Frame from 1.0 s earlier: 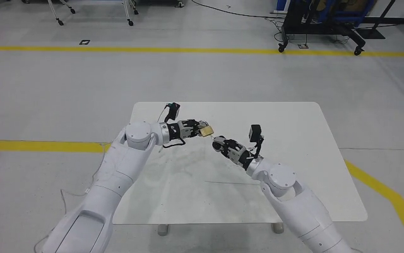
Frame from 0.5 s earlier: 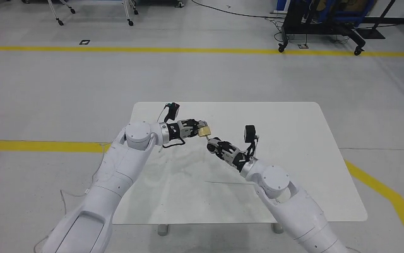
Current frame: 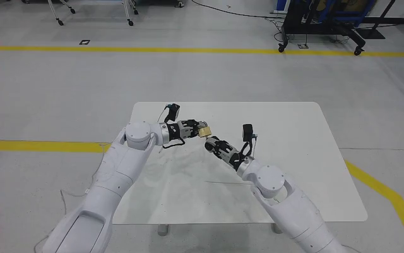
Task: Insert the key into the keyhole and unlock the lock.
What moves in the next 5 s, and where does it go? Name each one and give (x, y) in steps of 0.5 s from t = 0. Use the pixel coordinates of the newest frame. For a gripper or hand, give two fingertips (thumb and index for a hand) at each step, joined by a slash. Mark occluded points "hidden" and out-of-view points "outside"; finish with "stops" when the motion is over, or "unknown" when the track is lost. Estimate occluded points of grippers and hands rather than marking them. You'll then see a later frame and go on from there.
brass padlock: (204, 130) (205, 128) (200, 119) (203, 122) (203, 123) (204, 123) (203, 123) (202, 122) (203, 123) (206, 123) (207, 126)
small silver key: (207, 139) (209, 135) (205, 125) (205, 130) (206, 132) (207, 133) (206, 133) (206, 131) (209, 131) (211, 132) (212, 135)
hand on the left: (204, 125)/(201, 129) (204, 125)/(201, 128) (199, 115)/(198, 120) (204, 116)/(200, 121) (205, 118)/(201, 122) (205, 118)/(201, 122) (204, 117)/(200, 122) (203, 116)/(200, 121) (204, 116)/(200, 121) (205, 117)/(201, 121) (206, 119)/(203, 123)
hand on the right: (207, 139)/(207, 143) (209, 135)/(209, 142) (209, 129)/(210, 152) (210, 132)/(206, 144) (208, 131)/(206, 137) (208, 132)/(209, 136) (208, 133)/(208, 137) (207, 132)/(206, 137) (210, 129)/(209, 134) (217, 125)/(211, 133) (234, 123)/(220, 142)
robot's left gripper: (208, 125)/(208, 125) (208, 125)/(208, 124) (204, 115)/(204, 115) (207, 117)/(207, 117) (207, 118)/(207, 118) (208, 118)/(208, 117) (207, 116)/(207, 116) (207, 116)/(207, 115) (208, 117)/(208, 117) stops
robot's right gripper: (207, 138)/(207, 139) (208, 133)/(209, 139) (211, 128)/(211, 149) (212, 130)/(206, 144) (208, 129)/(205, 135) (209, 133)/(209, 133) (211, 129)/(205, 138) (205, 130)/(201, 136) (208, 129)/(208, 129) (218, 124)/(209, 135) (236, 122)/(219, 142)

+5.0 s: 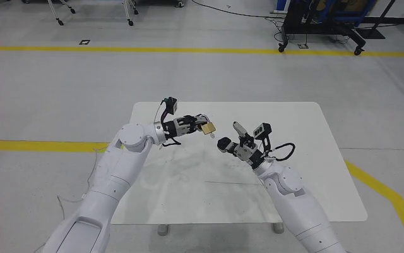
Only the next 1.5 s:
brass padlock: (207, 126) (213, 140) (219, 163) (216, 159)
small silver key: (212, 135) (217, 149) (220, 172) (216, 167)
hand on the left: (206, 119)/(203, 123) (212, 133)/(209, 137) (220, 153)/(218, 157) (228, 137)/(217, 140)
hand on the right: (234, 123)/(220, 142) (266, 117)/(251, 131) (298, 119)/(278, 131) (299, 118)/(278, 131)
robot's left gripper: (208, 119)/(208, 119) (214, 133)/(214, 133) (219, 156)/(223, 156) (206, 141)/(229, 138)
robot's right gripper: (236, 122)/(219, 142) (269, 117)/(251, 129) (300, 119)/(278, 129) (301, 118)/(279, 128)

